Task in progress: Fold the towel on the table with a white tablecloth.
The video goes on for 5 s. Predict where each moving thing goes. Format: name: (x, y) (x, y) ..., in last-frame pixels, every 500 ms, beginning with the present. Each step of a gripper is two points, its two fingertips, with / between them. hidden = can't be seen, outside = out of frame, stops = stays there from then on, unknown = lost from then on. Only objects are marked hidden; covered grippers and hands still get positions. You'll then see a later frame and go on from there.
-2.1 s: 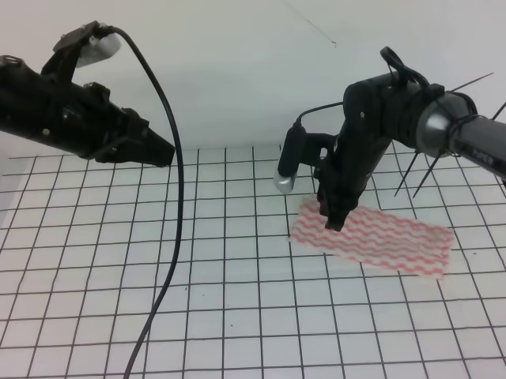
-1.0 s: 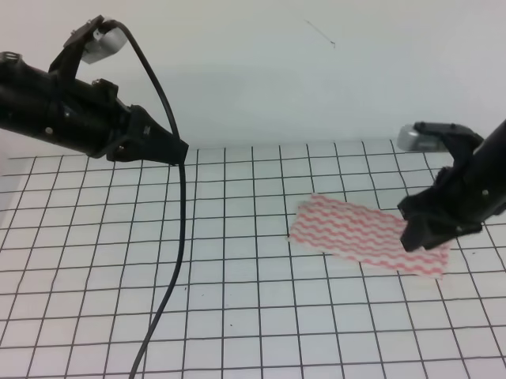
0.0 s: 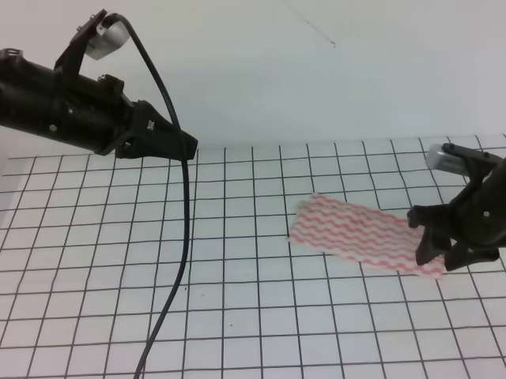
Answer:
pink and white zigzag towel: (370, 236) (370, 236) (370, 236) (374, 236) (384, 233) (386, 233) (385, 234) (385, 235) (380, 235) (366, 234) (361, 235)
left gripper: (193, 157)/(198, 141) (193, 157)/(198, 141) (193, 157)/(198, 141) (199, 153)/(203, 137) (228, 134)/(232, 117) (276, 161)/(280, 145) (329, 198)/(333, 185) (362, 228)/(367, 216) (364, 243)/(369, 231) (362, 254)/(368, 243) (362, 257)/(368, 245)
right gripper: (419, 264)/(448, 269) (423, 268)/(452, 274) (422, 279)/(445, 284) (437, 275)/(444, 276) (458, 251)/(463, 253) (459, 247)/(464, 249) (455, 248)/(460, 250) (452, 249)/(457, 250) (438, 243)/(443, 246) (405, 229)/(411, 235) (382, 239)/(388, 244)

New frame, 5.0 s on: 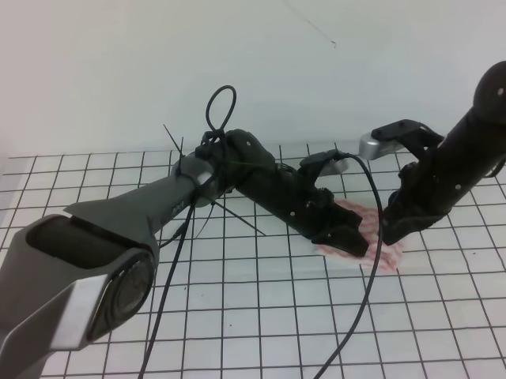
pink and white zigzag towel: (361, 235) (359, 235) (356, 235) (353, 235) (351, 235) (351, 235) (351, 235) (350, 235) (350, 236) stops
left gripper: (362, 257)/(368, 245) (327, 235)/(334, 224) (291, 214)/(299, 202) (247, 147)/(255, 134) (220, 99)/(227, 86) (223, 99)/(229, 86) stops
right gripper: (382, 239)/(388, 244) (381, 233)/(388, 238) (380, 227)/(387, 232) (355, 226)/(363, 231) (330, 224)/(338, 230) (314, 220)/(322, 226) (312, 224)/(320, 230) (320, 233)/(328, 239) (327, 241)/(336, 247) (322, 227)/(334, 236) (316, 219)/(329, 231)

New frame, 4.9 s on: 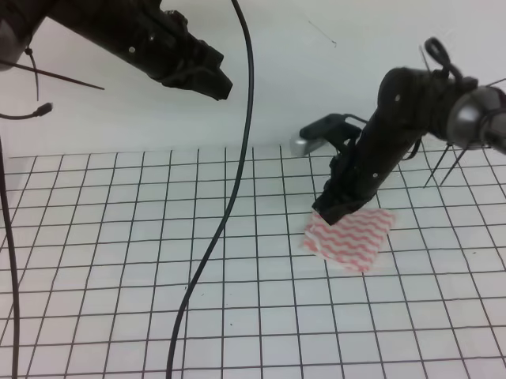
pink and white zigzag towel: (349, 238) (341, 242) (341, 242) (340, 248) (339, 255) (338, 261) stops
left gripper: (225, 99)/(232, 85) (226, 99)/(232, 85) (225, 99)/(232, 85) outside outside outside (45, 66)/(50, 30) (104, 253)/(93, 224) (110, 265)/(99, 235) outside outside
right gripper: (315, 211)/(330, 224) (319, 252)/(328, 258) (311, 214)/(320, 222) outside outside outside outside outside outside outside outside

